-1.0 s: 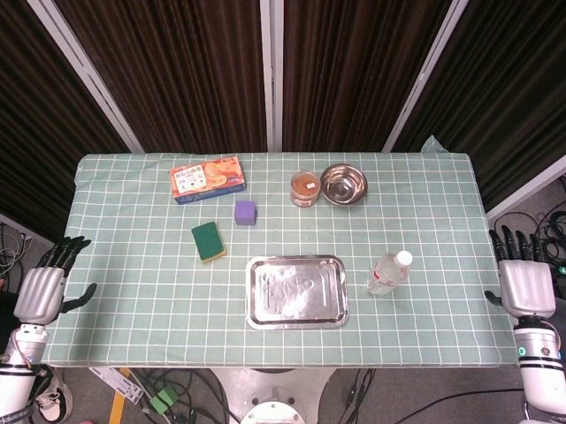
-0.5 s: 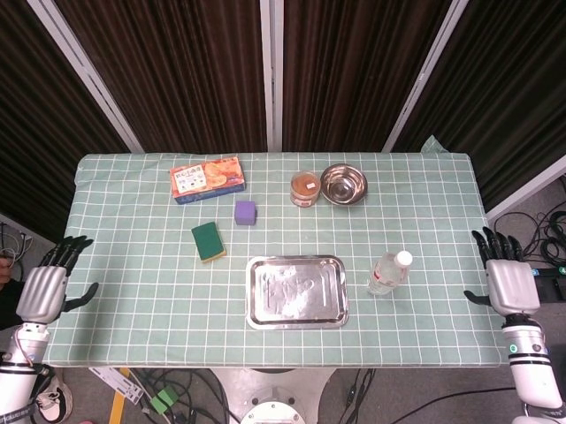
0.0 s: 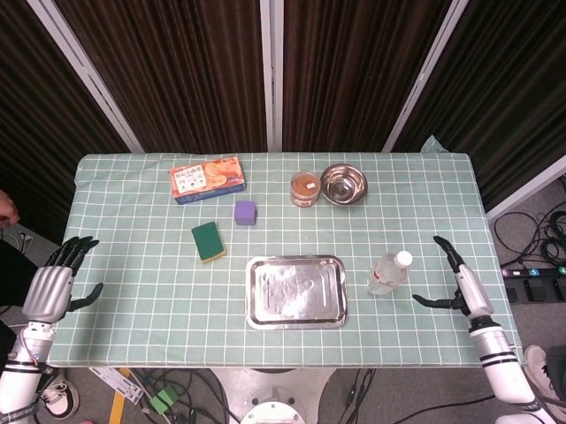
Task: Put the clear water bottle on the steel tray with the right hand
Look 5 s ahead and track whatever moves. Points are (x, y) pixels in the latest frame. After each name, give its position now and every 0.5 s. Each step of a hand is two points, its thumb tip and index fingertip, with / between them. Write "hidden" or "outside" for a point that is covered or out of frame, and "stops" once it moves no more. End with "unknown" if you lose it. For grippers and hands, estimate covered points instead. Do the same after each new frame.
clear water bottle with white cap: (388, 273) (386, 272) (383, 271) (375, 256) (381, 243) (373, 245) (338, 246) (377, 238) (348, 249) (311, 273) (312, 279)
right robot hand: (413, 296)/(434, 238) (372, 293)/(385, 236) (361, 282)/(366, 261) (351, 266)/(354, 250) (357, 254)/(362, 240) (348, 256)/(352, 242) (315, 259)/(318, 244) (351, 248)/(356, 234) (325, 260)/(329, 244) (292, 283)/(293, 267) (300, 295)/(293, 270)

